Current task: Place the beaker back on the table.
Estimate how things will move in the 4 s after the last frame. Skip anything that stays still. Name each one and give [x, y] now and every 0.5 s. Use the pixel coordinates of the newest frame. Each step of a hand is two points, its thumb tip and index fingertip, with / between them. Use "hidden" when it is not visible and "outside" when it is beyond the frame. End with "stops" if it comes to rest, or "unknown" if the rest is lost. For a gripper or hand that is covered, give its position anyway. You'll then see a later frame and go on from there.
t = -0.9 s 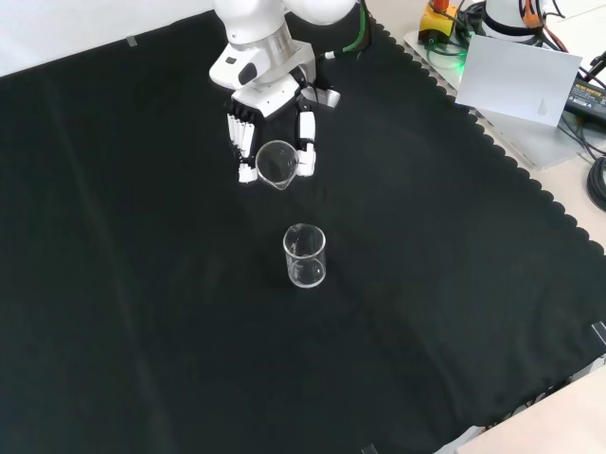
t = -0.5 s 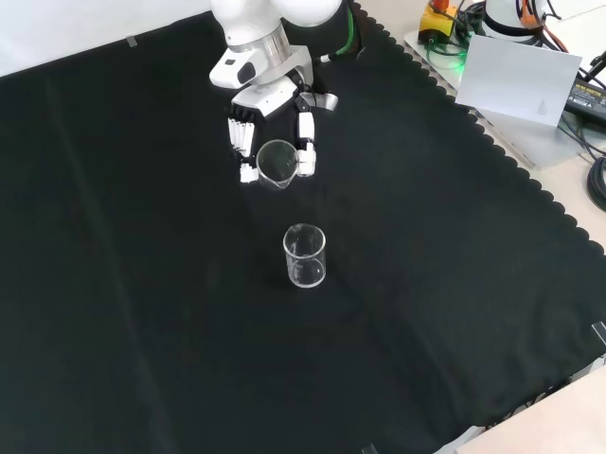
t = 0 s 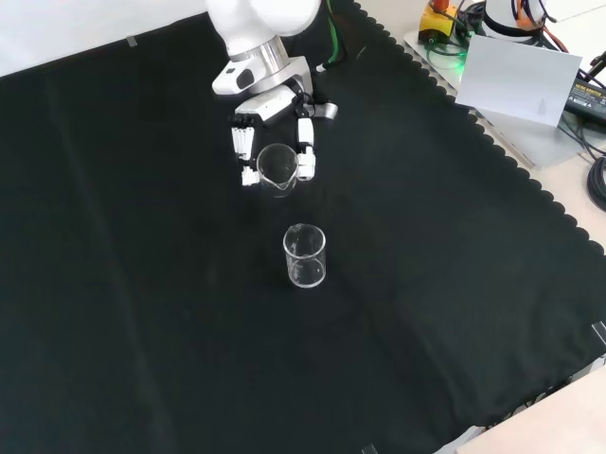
clear glass beaker: [278, 171] [279, 182] [278, 191] [278, 200] [278, 208] [278, 210] [275, 209] [270, 208] [266, 207]
white robot hand: [303, 178]/[255, 183] [303, 186]/[257, 191] [302, 196]/[256, 200] [302, 204]/[256, 208] [302, 212]/[257, 217] [302, 213]/[258, 218] [297, 205]/[250, 209] [290, 194]/[240, 196] [284, 184]/[229, 184]

